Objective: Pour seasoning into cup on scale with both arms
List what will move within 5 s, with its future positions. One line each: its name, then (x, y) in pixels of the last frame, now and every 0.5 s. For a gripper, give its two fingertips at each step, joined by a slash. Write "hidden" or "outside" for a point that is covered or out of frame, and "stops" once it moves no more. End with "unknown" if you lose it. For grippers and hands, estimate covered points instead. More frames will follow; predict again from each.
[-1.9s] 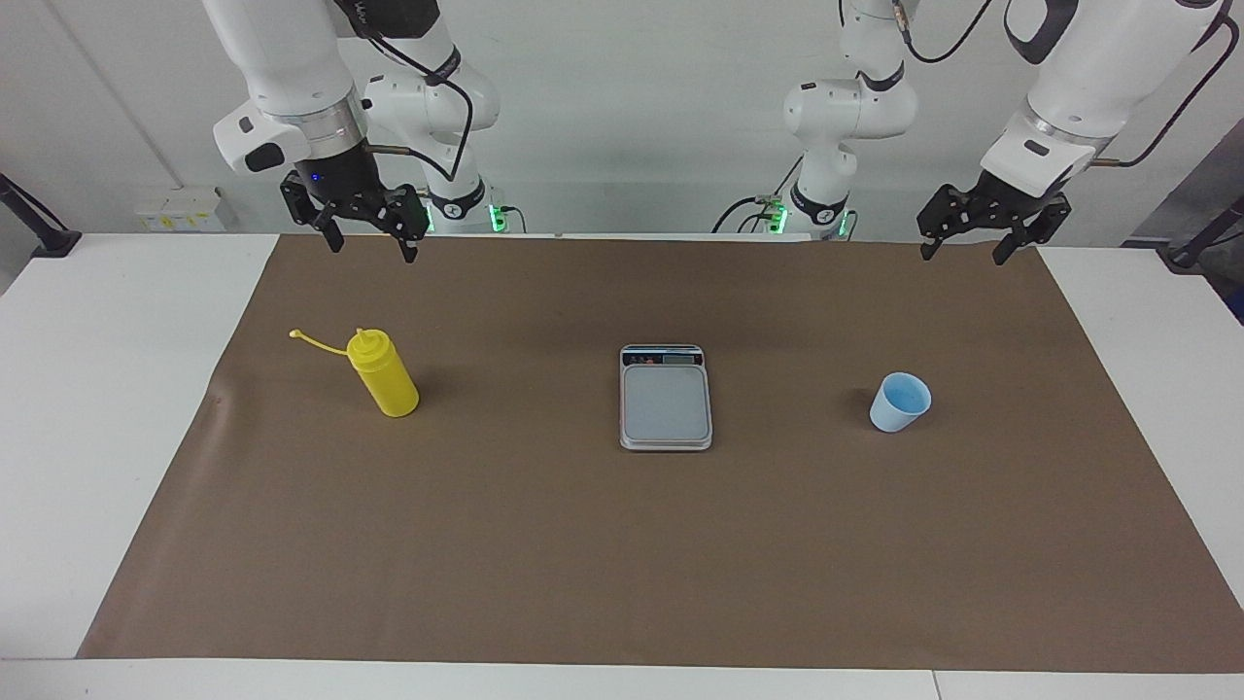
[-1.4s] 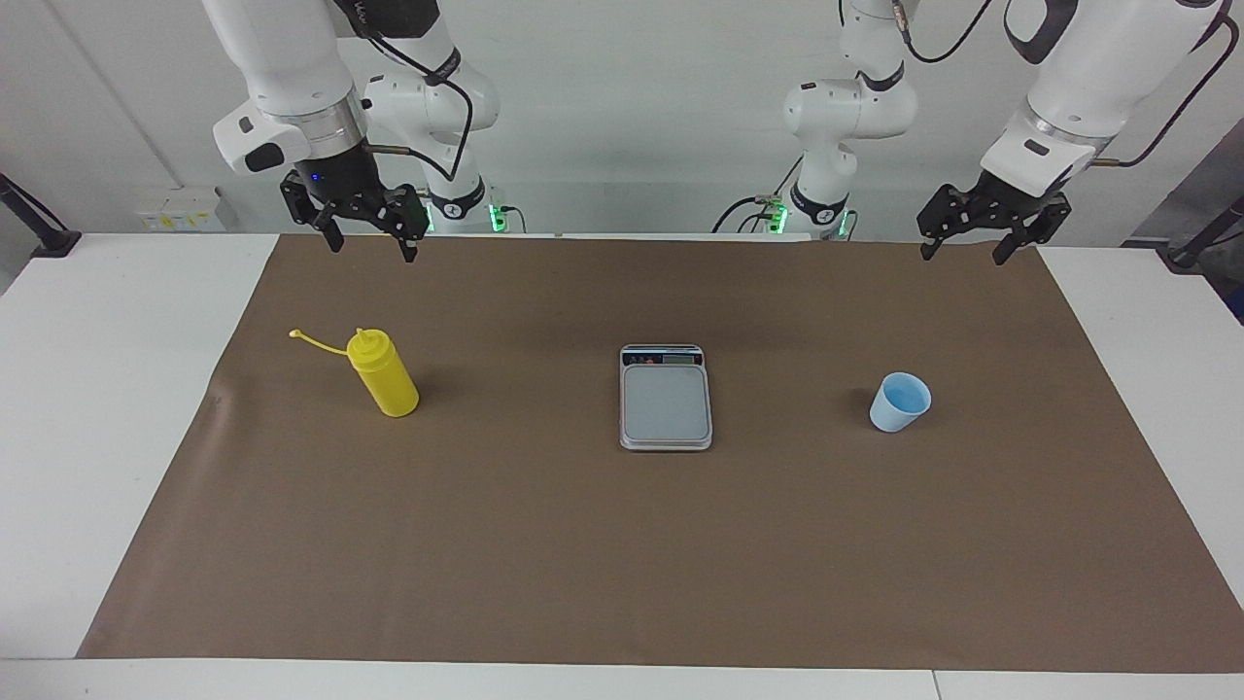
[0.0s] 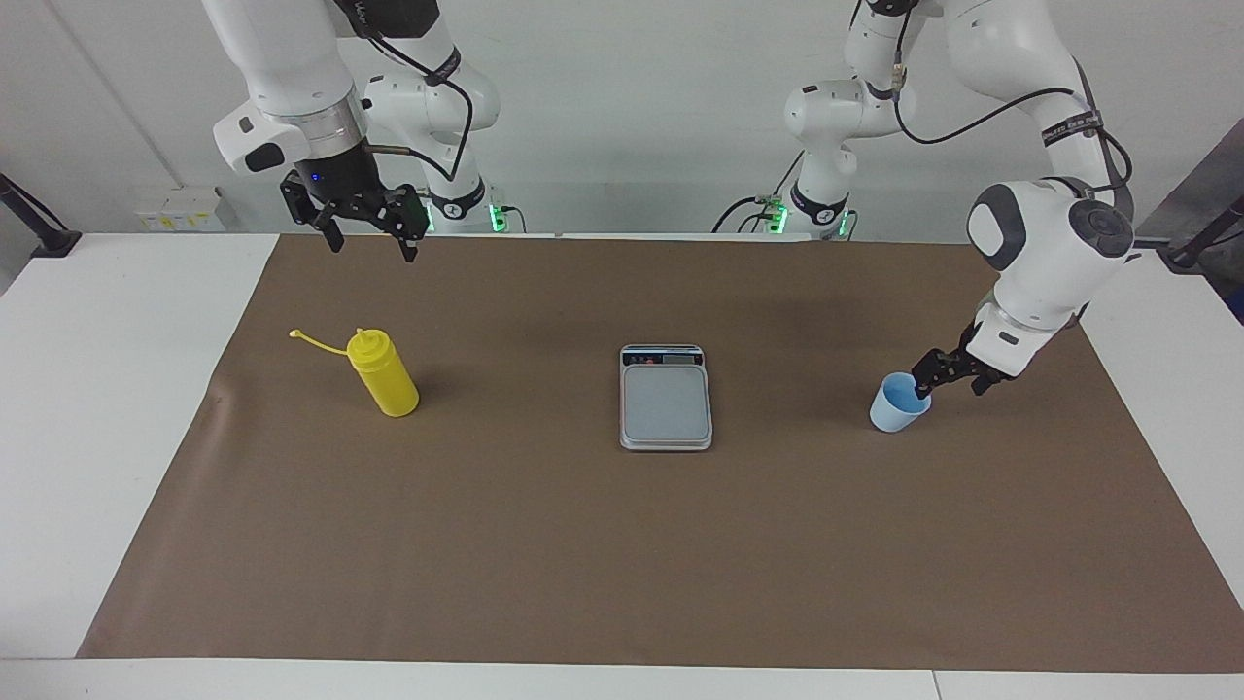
light blue cup: (900, 401) (900, 401) (899, 402) (897, 402) (876, 384) (789, 375) (682, 372) (668, 384) stops
robot's left gripper: (925, 395)/(978, 390) (910, 397)/(961, 392) (903, 405)/(949, 398) (908, 405)/(912, 405) (908, 391)/(910, 391) (761, 363)/(763, 363) (691, 372)/(693, 372) (686, 387)/(688, 387) (683, 395)/(685, 395) (676, 395)/(685, 395) (681, 396)/(733, 390)

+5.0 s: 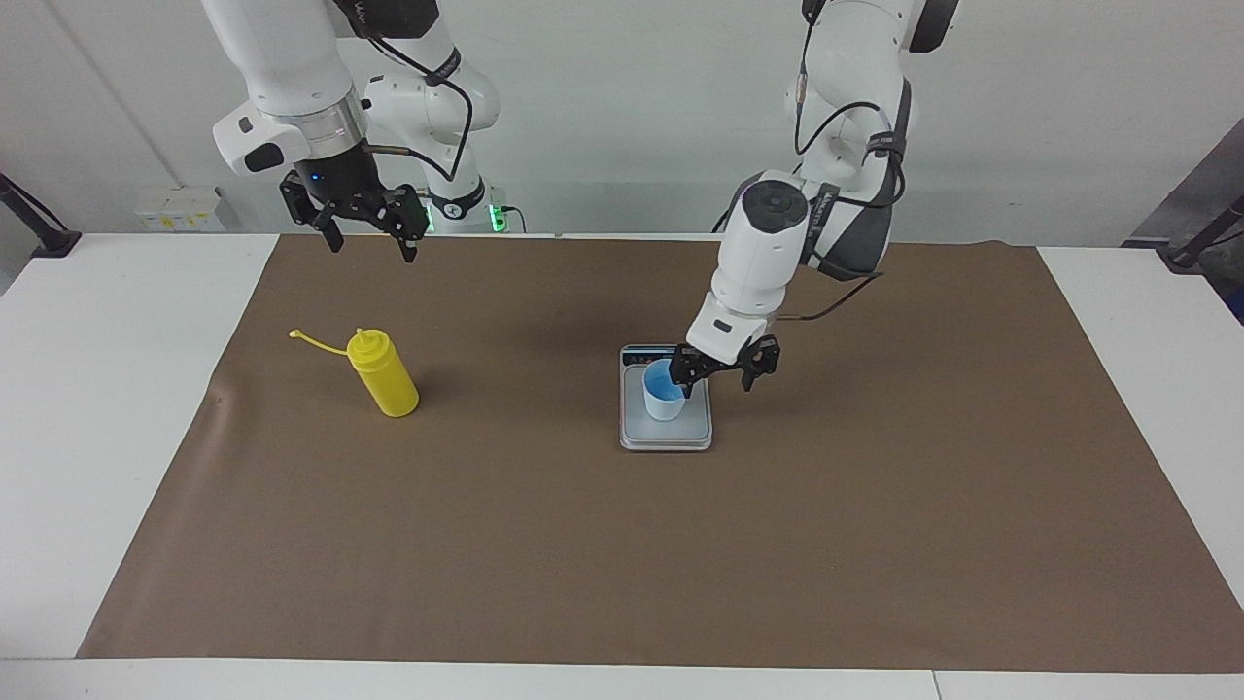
robot's left gripper: (686, 395)/(740, 389) (773, 364)/(832, 358) (877, 310)/(944, 313) (925, 295)/(990, 295) (936, 265)/(1005, 266) stops
robot's right gripper: (340, 246)/(408, 256) (340, 246)/(408, 256) (338, 246)/(406, 257) (337, 246)/(405, 257) (307, 271)/(372, 283) (291, 283)/(331, 305) (308, 315)/(320, 352) (311, 336)/(312, 381) (324, 323)/(321, 372) stops

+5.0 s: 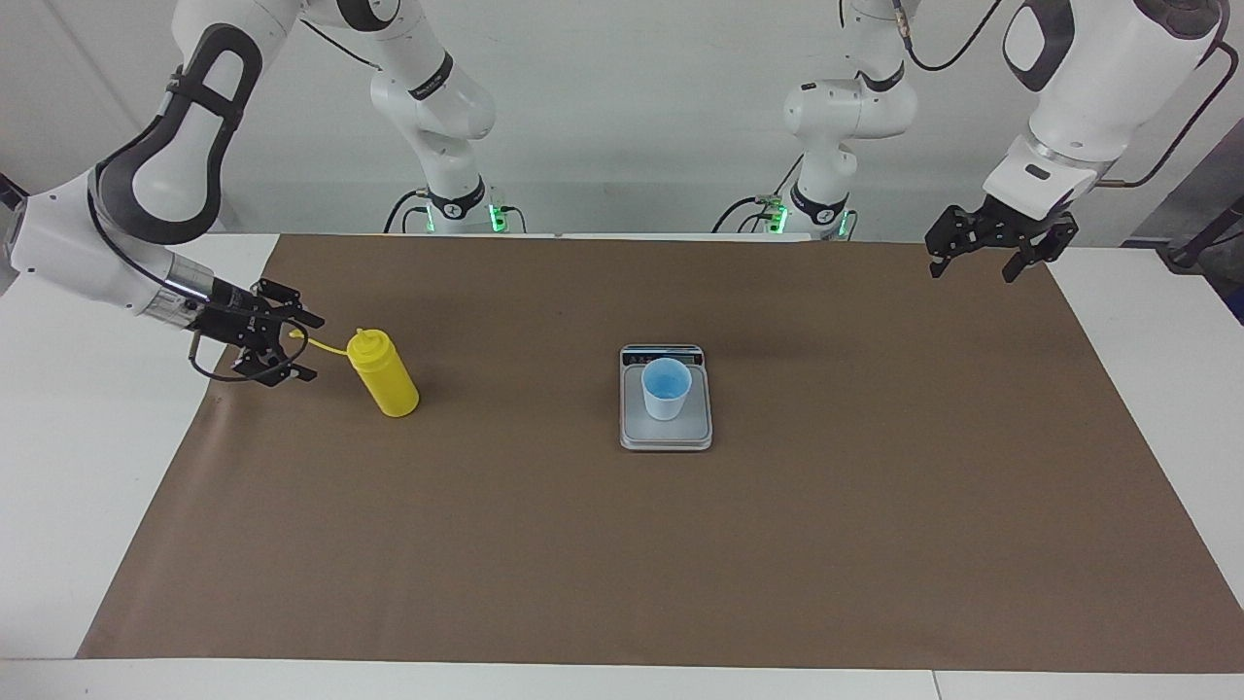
yellow squeeze bottle: (383, 371) (383, 371) (383, 371) (383, 371) (383, 371) (392, 364) (393, 362) (430, 353) (459, 368) (512, 382) (574, 394)
robot's right gripper: (320, 327)/(313, 375) (334, 335)/(329, 380) (350, 347)/(345, 390) (364, 348)/(359, 391) (375, 349)/(370, 392) (392, 358)/(390, 387) (391, 361)/(390, 383) (429, 347)/(428, 370) (454, 363)/(452, 388) (520, 386)/(514, 412) (568, 387)/(566, 410)

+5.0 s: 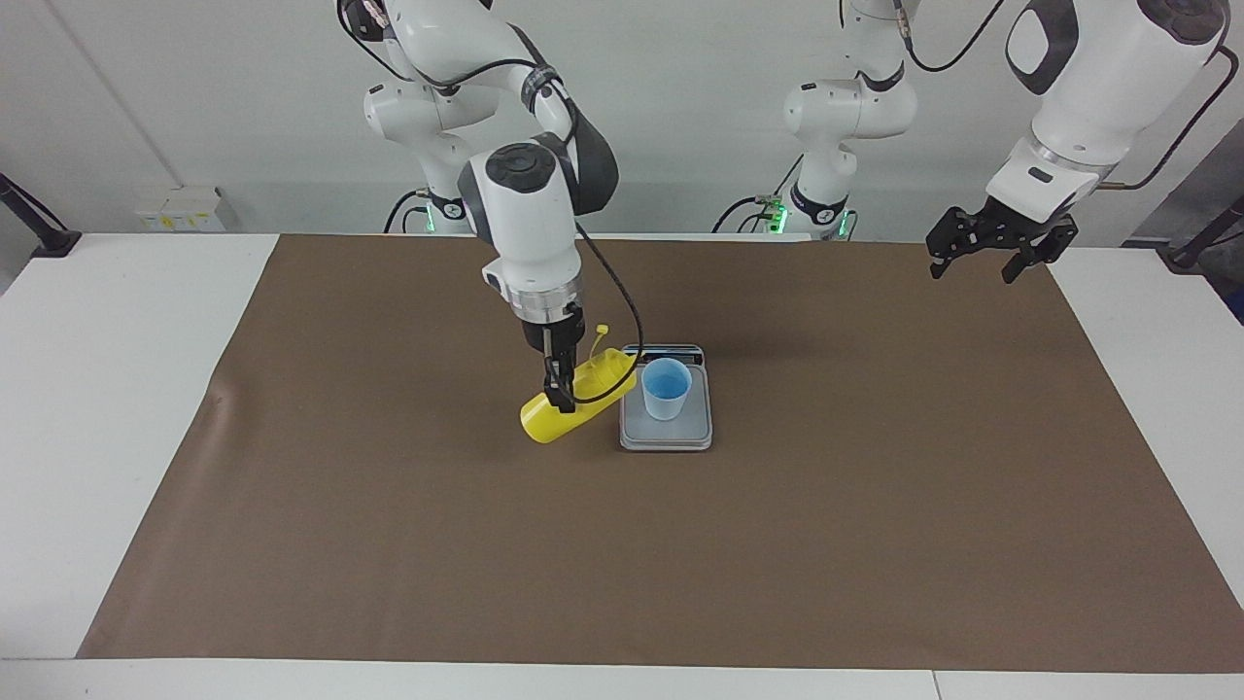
yellow squeeze bottle: (579, 395) (581, 407) (588, 415) (589, 415) (590, 416) (594, 418) (593, 420) (568, 407) (532, 392) (483, 380) (436, 369)
robot's right gripper: (569, 387)/(567, 411) (570, 396)/(572, 416) (577, 407)/(587, 424) (571, 407)/(586, 422) (575, 407)/(595, 420) (579, 410)/(597, 423) (579, 412)/(597, 424) (554, 405)/(562, 420) (525, 381)/(520, 401) (480, 372)/(470, 395) (431, 362)/(421, 388)

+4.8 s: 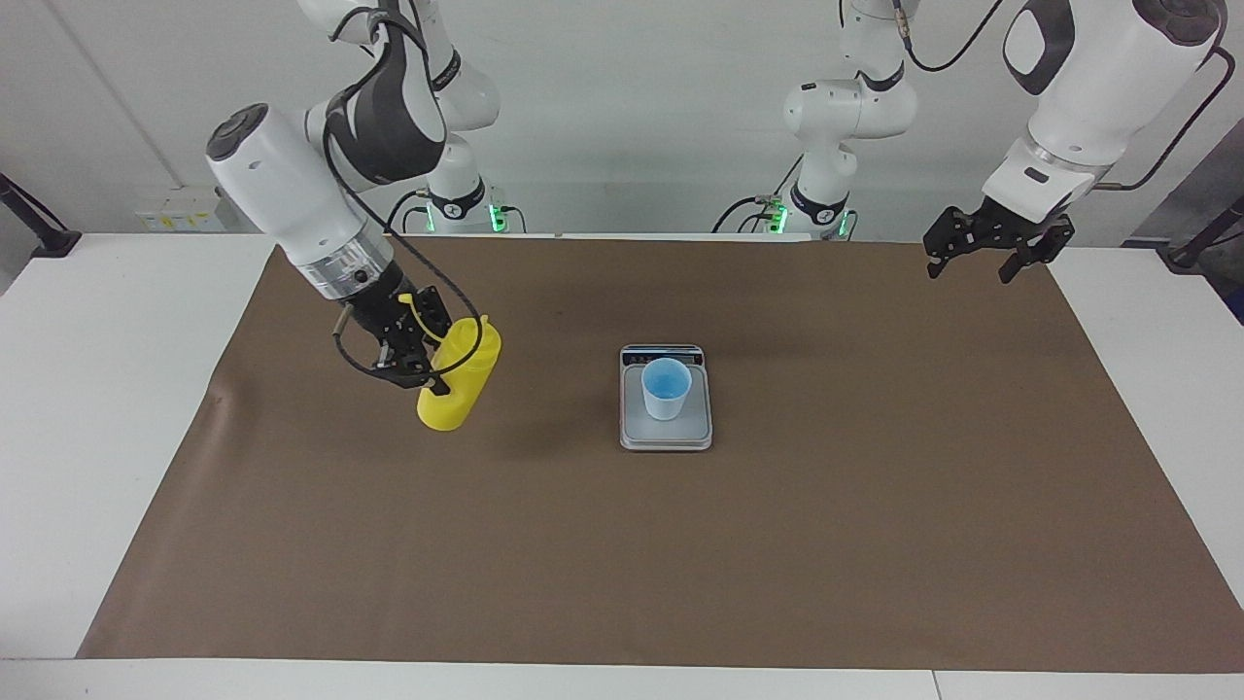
yellow squeeze bottle: (459, 373) (403, 365) (396, 376) (385, 385) (382, 393) stops
robot's right gripper: (452, 366)/(441, 391) (401, 359)/(393, 384) (395, 373)/(390, 396) (384, 379)/(380, 401) (371, 369)/(359, 412) (331, 372)/(324, 415) (279, 353)/(290, 390) (294, 339)/(327, 370) (319, 334)/(372, 356) (322, 290)/(385, 305) (309, 255)/(377, 266)

